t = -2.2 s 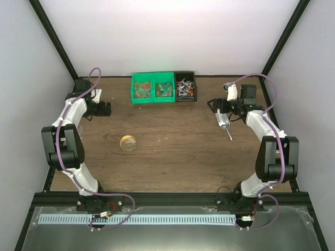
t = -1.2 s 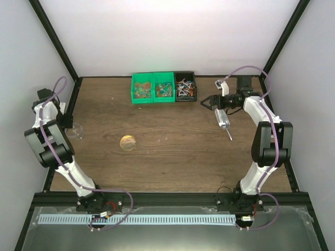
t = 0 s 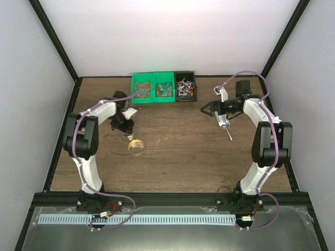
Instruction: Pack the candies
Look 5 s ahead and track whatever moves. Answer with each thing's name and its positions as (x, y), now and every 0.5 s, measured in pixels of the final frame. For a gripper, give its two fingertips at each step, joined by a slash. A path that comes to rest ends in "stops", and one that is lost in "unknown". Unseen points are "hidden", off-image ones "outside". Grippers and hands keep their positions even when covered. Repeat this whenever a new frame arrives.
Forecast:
green and black candy bins: (164, 87) (164, 87) (164, 87) (164, 87) (163, 87) (159, 91) (152, 101) (146, 117) (146, 124) stops
clear glass jar: (126, 132) (149, 135) (162, 136) (170, 137) stops
gold jar lid: (136, 147) (140, 152) (140, 152) (140, 152) (140, 152) (140, 152) (140, 152) (142, 153) (144, 156) stops
robot's left gripper: (123, 129)/(130, 132) (157, 131)/(165, 138) (156, 118)/(168, 129) (117, 101)/(134, 106) (114, 104)/(132, 109) (107, 100)/(125, 104) (105, 99)/(124, 103) (106, 97)/(124, 101) (107, 94)/(125, 97) (109, 79)/(127, 84) (116, 82)/(132, 88)
robot's right gripper: (201, 110)/(211, 108) (208, 112)/(220, 109) (196, 103)/(210, 98) (172, 88)/(186, 84) (168, 92)/(178, 88) (168, 93)/(173, 90) (163, 102)/(167, 100) (160, 117)/(163, 114) (157, 123)/(164, 117) (188, 97)/(202, 88) (223, 127)/(237, 122)

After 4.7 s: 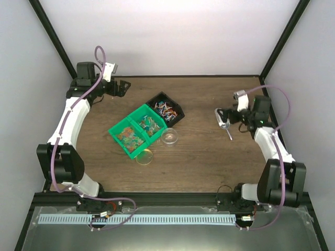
metal scoop: (224, 122) (224, 122) (224, 121) (214, 123) (187, 127) (172, 135) (169, 134) (165, 132) (165, 127) (166, 127) (167, 125)
robot's left gripper: (113, 79)/(130, 84) (117, 84)/(132, 89) (116, 86)/(132, 91) (116, 86)/(132, 92) (134, 93)/(144, 106) (158, 116)/(160, 128) (162, 127)/(162, 130) (159, 126)/(159, 126) (160, 122)/(160, 122) (161, 121)/(161, 122) (152, 108)/(156, 116)
robot's right gripper: (216, 110)/(232, 105) (225, 132)/(238, 128) (227, 135)/(234, 131) (226, 129)/(227, 129) (197, 129)/(198, 128) (184, 141)/(184, 139) (180, 140)/(180, 138) (179, 136)/(181, 129) (178, 131)/(179, 124) (178, 129)/(178, 126) (179, 127)/(179, 126)

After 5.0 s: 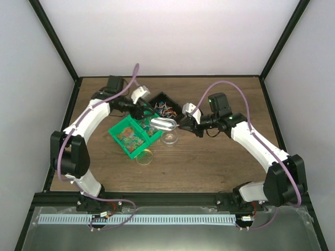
green and black candy bins: (147, 124) (147, 124) (145, 121) (141, 114) (145, 117) (147, 119) stops
gold jar lid: (144, 156) (144, 156) (144, 156) (144, 156) (144, 159) (144, 161) stops
metal scoop: (167, 124) (166, 122) (165, 123) (164, 122) (160, 127) (156, 131) (153, 134) (148, 135) (142, 135) (143, 136) (146, 134)
robot's left gripper: (150, 106)/(154, 114) (118, 109)/(125, 114) (119, 122)/(124, 125) (118, 120)/(121, 120) (126, 122)/(129, 123) (128, 125)/(130, 126) stops
robot's right gripper: (179, 127)/(179, 125) (176, 126)/(176, 124) (175, 125)/(175, 124) (174, 124)/(175, 123) (165, 128)/(166, 127) (162, 129)/(163, 128) (161, 133)/(161, 132) (155, 133)/(156, 132) (148, 134)/(149, 133) (151, 137)/(151, 136) (155, 135)/(155, 134)

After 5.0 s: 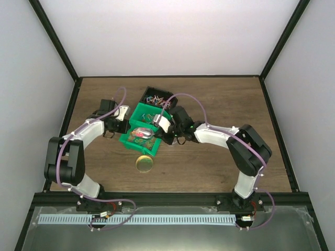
metal scoop: (147, 134) (151, 128) (169, 123) (180, 134) (184, 135) (186, 132) (187, 132) (187, 131) (178, 127) (167, 130) (156, 132)
robot's right gripper: (155, 135)/(156, 134) (161, 131)/(161, 129) (180, 126)/(181, 125) (190, 136)/(191, 135) (194, 137)/(195, 136) (195, 133)/(196, 131) (196, 133)/(197, 132) (196, 132)/(196, 130) (186, 125)/(186, 123) (171, 132)/(172, 130) (164, 132)/(165, 130)

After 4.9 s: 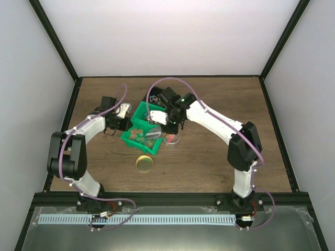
metal scoop: (157, 132) (153, 134) (152, 135) (152, 136) (148, 137) (141, 135) (141, 137) (144, 138) (147, 137) (147, 132) (149, 126)
robot's right gripper: (163, 131)/(164, 130) (159, 132)/(159, 131) (157, 133)/(157, 132) (157, 137)/(157, 135) (154, 137)/(154, 135) (147, 137)/(147, 135) (147, 139)/(148, 138) (153, 139)/(153, 138) (156, 139)/(156, 137) (157, 134)/(157, 133) (159, 128)/(160, 127)

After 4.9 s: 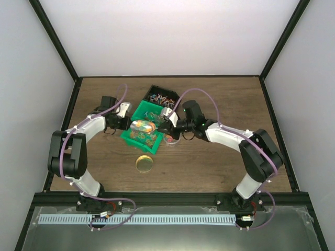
green and black candy bins: (151, 119) (151, 119) (151, 118) (151, 118) (151, 118) (151, 118) (151, 118) (150, 119) (144, 126) (139, 139) (139, 140)
metal scoop: (148, 127) (160, 122) (175, 128) (185, 134) (187, 132) (186, 134) (185, 133) (185, 132) (182, 125) (177, 117) (168, 118)
robot's left gripper: (130, 124)/(132, 124) (131, 123)/(132, 124) (131, 123)/(133, 123) (131, 123)/(133, 123) (131, 123)/(133, 123) (131, 123)/(133, 123) (131, 123)/(133, 123) (130, 123)/(132, 123) (121, 129)/(123, 130) (114, 141)/(118, 144) (114, 123)/(124, 128)
robot's right gripper: (158, 129)/(158, 128) (168, 125)/(169, 123) (189, 129)/(190, 127) (195, 137)/(196, 135) (196, 133)/(196, 132) (195, 135)/(195, 133) (193, 134)/(194, 132) (194, 133)/(194, 132) (190, 125)/(190, 124) (186, 119)/(187, 118) (175, 119)/(176, 117)

